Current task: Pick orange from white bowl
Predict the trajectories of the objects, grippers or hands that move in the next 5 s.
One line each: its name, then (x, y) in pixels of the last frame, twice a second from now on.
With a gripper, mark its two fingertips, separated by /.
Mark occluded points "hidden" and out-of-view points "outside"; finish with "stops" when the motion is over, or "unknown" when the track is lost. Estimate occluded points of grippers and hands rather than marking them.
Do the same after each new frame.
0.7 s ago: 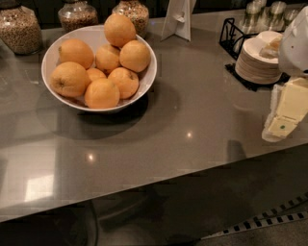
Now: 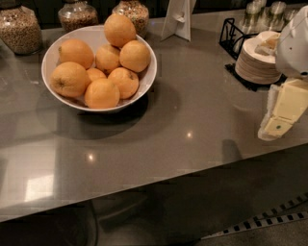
robot gripper: (256, 50)/(261, 137) (237, 41)/(246, 130) (218, 31)/(231, 122) (196, 17)/(213, 109) (168, 0)/(192, 89) (170, 0)/(193, 87) (170, 0)/(190, 74) (167, 1)/(185, 55) (167, 1)/(184, 48) (164, 1)/(182, 45) (154, 0)/(175, 39)

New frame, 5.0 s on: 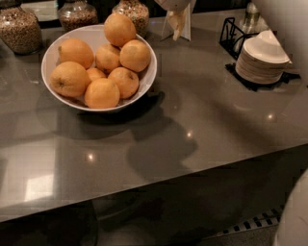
robot gripper: (154, 0)/(175, 39) (126, 0)/(157, 31) (111, 4)/(146, 29) (105, 9)/(141, 30) (102, 12)/(137, 31) (100, 18)/(137, 33) (99, 23)/(138, 36) (99, 28)/(139, 38) (101, 33)/(139, 39) (98, 33)/(136, 39) (99, 32)/(136, 38)

